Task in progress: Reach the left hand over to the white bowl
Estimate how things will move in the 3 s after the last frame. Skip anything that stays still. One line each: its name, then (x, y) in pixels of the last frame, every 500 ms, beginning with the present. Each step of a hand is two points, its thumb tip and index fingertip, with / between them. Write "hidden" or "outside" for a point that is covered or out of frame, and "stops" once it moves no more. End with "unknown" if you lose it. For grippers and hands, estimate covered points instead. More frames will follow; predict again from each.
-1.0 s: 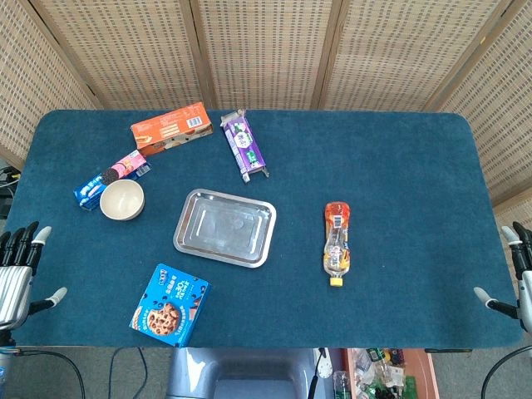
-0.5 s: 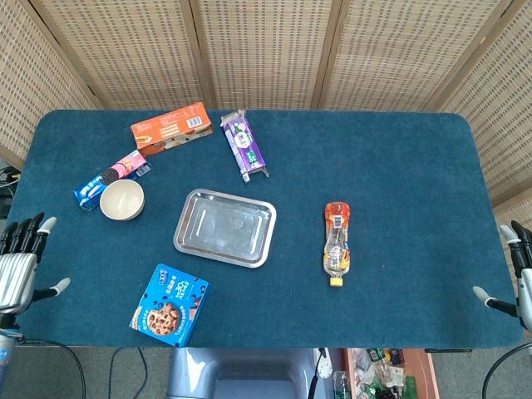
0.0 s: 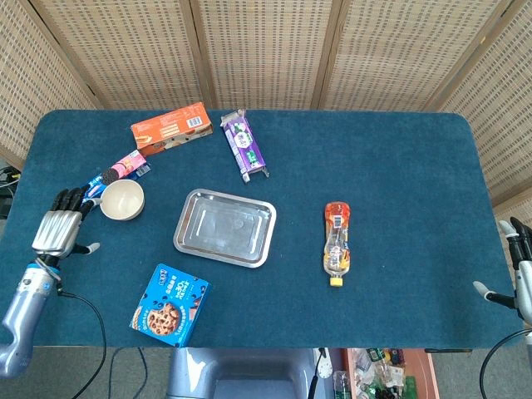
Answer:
white bowl: (122, 200) (123, 200) (132, 195) (174, 195) (221, 212) (223, 217) (224, 223)
left robot hand: (98, 245)/(100, 201) (118, 225)/(120, 206) (125, 215)/(125, 207) (165, 217)/(166, 209) (195, 234)/(195, 222) (131, 246)/(120, 209) (66, 258)/(44, 197)

